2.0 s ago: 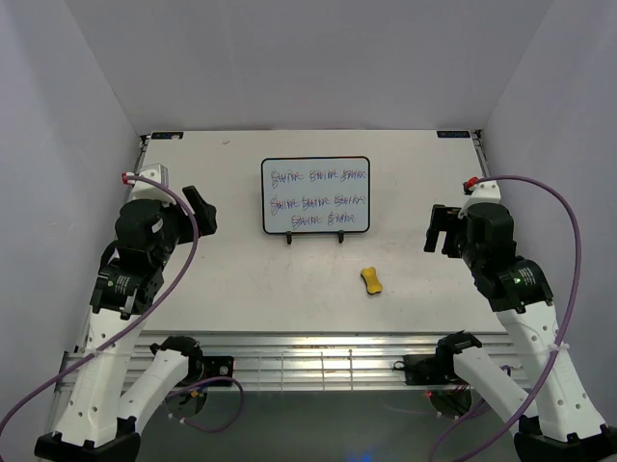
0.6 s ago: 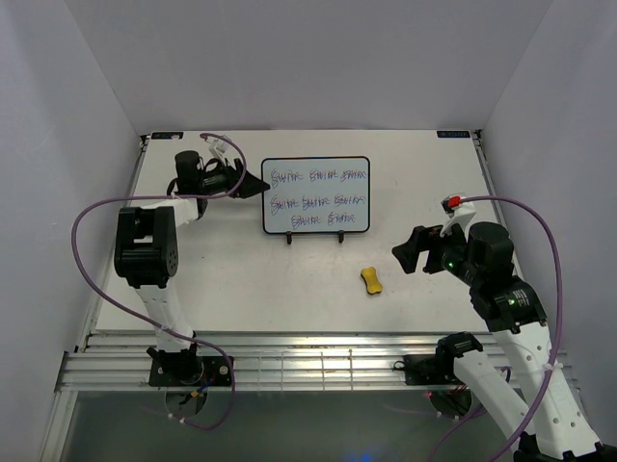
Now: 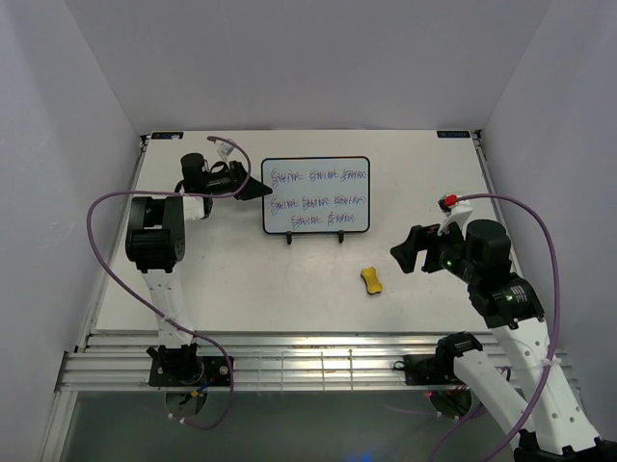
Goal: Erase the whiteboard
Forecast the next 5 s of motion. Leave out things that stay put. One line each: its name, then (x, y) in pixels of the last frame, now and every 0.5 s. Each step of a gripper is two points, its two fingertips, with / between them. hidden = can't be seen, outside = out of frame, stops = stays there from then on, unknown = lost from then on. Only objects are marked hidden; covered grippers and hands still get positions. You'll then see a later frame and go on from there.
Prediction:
black-framed whiteboard: (316, 195) (316, 195) (316, 195) (316, 195) (316, 195) (313, 191) (317, 162) (313, 159) (305, 169) (304, 174) (304, 176)
robot's left gripper: (267, 188)/(272, 190) (264, 189)/(266, 190) (267, 187)/(268, 188) (275, 191)/(275, 192) (275, 191)/(275, 191) (274, 184)/(274, 184) (274, 158)/(275, 158) (266, 152)/(266, 152) (259, 164)/(260, 164) (261, 171)/(261, 171) (260, 172)/(261, 172)
robot's right gripper: (392, 248)/(420, 241) (393, 246)/(422, 238) (394, 245)/(424, 237) (394, 244)/(424, 236) (394, 244)/(424, 236) (392, 244)/(422, 236) (389, 244)/(417, 246) (366, 278)/(391, 275) (367, 281)/(384, 277) (364, 280)/(379, 276) (366, 281)/(377, 278)

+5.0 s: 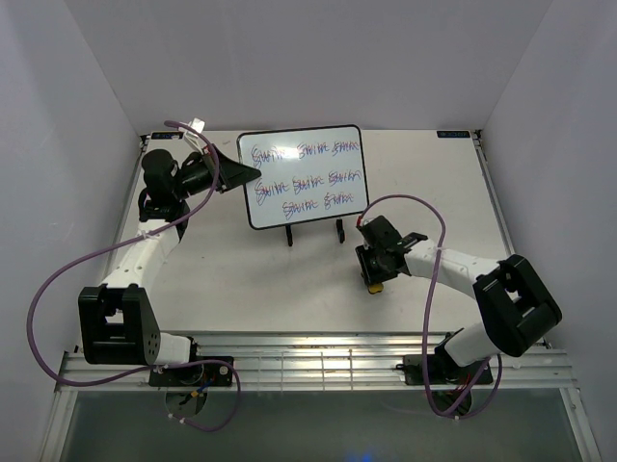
black-framed whiteboard: (304, 176) (312, 204) (326, 241) (334, 273) (333, 275) (333, 277) (332, 279) stops
yellow eraser: (372, 280) (391, 249) (353, 245) (309, 248) (317, 250) (325, 252) (297, 256) (295, 258) (307, 269) (303, 249) (330, 255)
robot's left gripper: (260, 172)/(261, 172) (269, 199)/(270, 198) (294, 249)/(295, 248) (295, 260)/(296, 259) (295, 261)/(296, 260) (294, 264)/(295, 264) stops
robot's right gripper: (367, 281)/(377, 278) (385, 251)/(396, 249) (351, 243)/(360, 239) (304, 250)/(312, 244) (303, 253)/(310, 246) (321, 253)/(328, 248) (292, 258)/(299, 252) (291, 261)/(297, 254) (304, 274)/(311, 267) (291, 249)/(298, 243) (333, 258)/(341, 254)

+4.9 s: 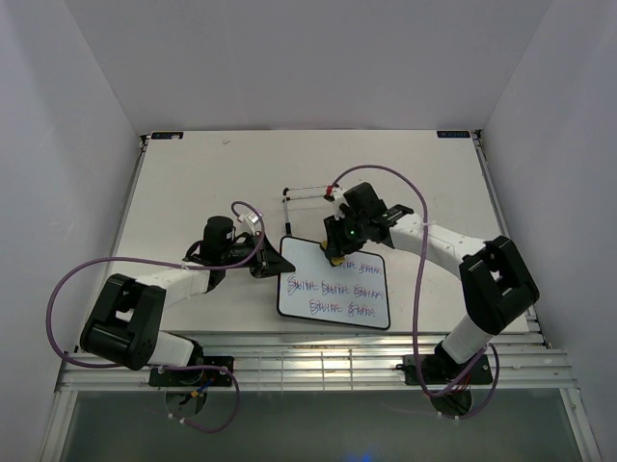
yellow eraser: (332, 253) (324, 262) (358, 266) (337, 266) (319, 262) (366, 265) (365, 258) (297, 260) (304, 264) (296, 289) (299, 289)
robot's left gripper: (295, 269)/(295, 268) (293, 267)/(294, 266) (289, 269)/(289, 268) (282, 270)/(283, 270) stops
robot's right gripper: (327, 255)/(334, 251) (317, 264)/(325, 260) (350, 264)/(358, 263) (349, 268)/(357, 266) (312, 263)/(319, 260) (366, 266)/(373, 267) (363, 258)/(371, 257) (287, 260)/(295, 256) (300, 266)/(308, 262) (293, 292)/(300, 286) (292, 292)/(299, 286)

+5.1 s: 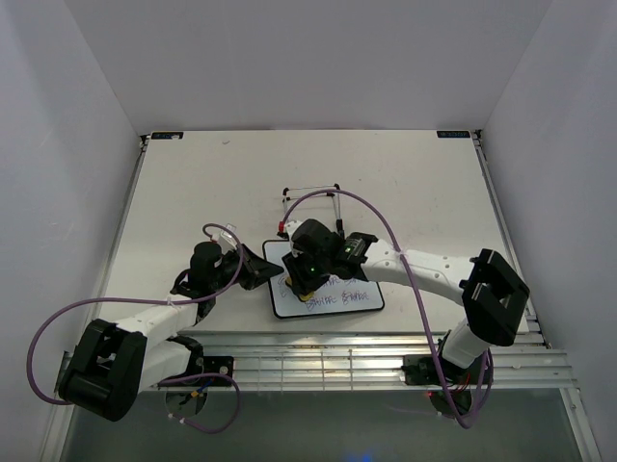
yellow eraser: (300, 289) (298, 287) (290, 288) (299, 280) (332, 277) (334, 280) (328, 282) (366, 275) (354, 289) (301, 307) (313, 305)
robot's right gripper: (295, 290)/(303, 284) (283, 297)/(291, 291) (286, 289)/(294, 283) (294, 283)/(302, 277) (327, 279)/(335, 276) (333, 279)/(341, 276) (318, 285)/(326, 281) (362, 275)/(371, 275) (350, 288)/(358, 286) (295, 309)/(302, 304) (305, 306)/(313, 302)

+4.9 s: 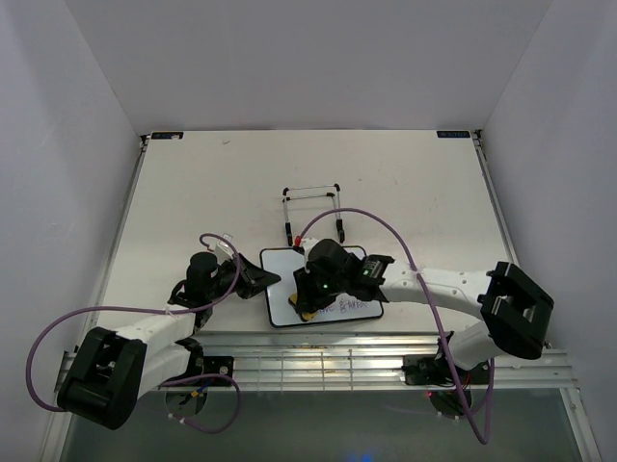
black-framed whiteboard: (320, 286) (320, 286) (320, 286) (319, 287) (318, 287) (318, 287) (317, 288) (317, 289) (312, 286) (305, 283) (296, 284)
yellow eraser: (303, 307) (362, 295) (357, 298) (299, 309) (296, 308) (309, 307) (297, 311) (328, 297) (343, 294) (350, 300) (352, 302)
robot's left gripper: (278, 277)/(279, 276) (278, 276)/(279, 275) (278, 276)/(278, 276) (277, 278)/(277, 277) (276, 280)/(277, 279) (276, 281)/(277, 280) (275, 281)/(276, 280) (275, 282)/(275, 281) (270, 276)/(271, 275) (262, 271)/(263, 270) (254, 274)/(255, 272)
robot's right gripper: (298, 307)/(306, 303) (360, 294)/(369, 294) (357, 298)/(365, 298) (293, 310)/(301, 307) (285, 309)/(293, 306) (310, 307)/(319, 304) (286, 315)/(295, 310) (325, 297)/(333, 296) (340, 296)/(348, 296) (346, 304)/(355, 304) (348, 305)/(356, 306)

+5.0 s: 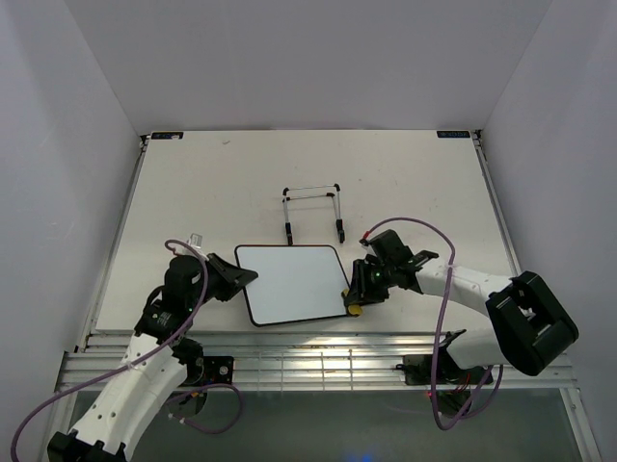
black-framed whiteboard: (295, 284) (289, 287) (289, 283) (302, 268) (310, 239) (313, 197) (318, 188) (317, 184) (315, 188) (315, 191) (313, 196)
yellow eraser: (352, 302) (368, 305) (410, 273) stops
robot's left gripper: (253, 274)/(254, 273) (248, 277)/(249, 276) (250, 272)/(251, 271) (260, 255)/(261, 255) (268, 227)/(269, 227) (274, 187)/(275, 187) (280, 176)/(281, 176) (279, 169)/(279, 169) (277, 177)/(278, 177) (274, 181)/(275, 182) (271, 194)/(272, 194)
robot's right gripper: (348, 306)/(356, 306) (363, 304)/(372, 305) (405, 273)/(416, 274) (407, 275)/(429, 278) (407, 261)/(430, 265) (398, 249)/(427, 250) (395, 256)/(424, 257) (394, 257)/(423, 258) stops

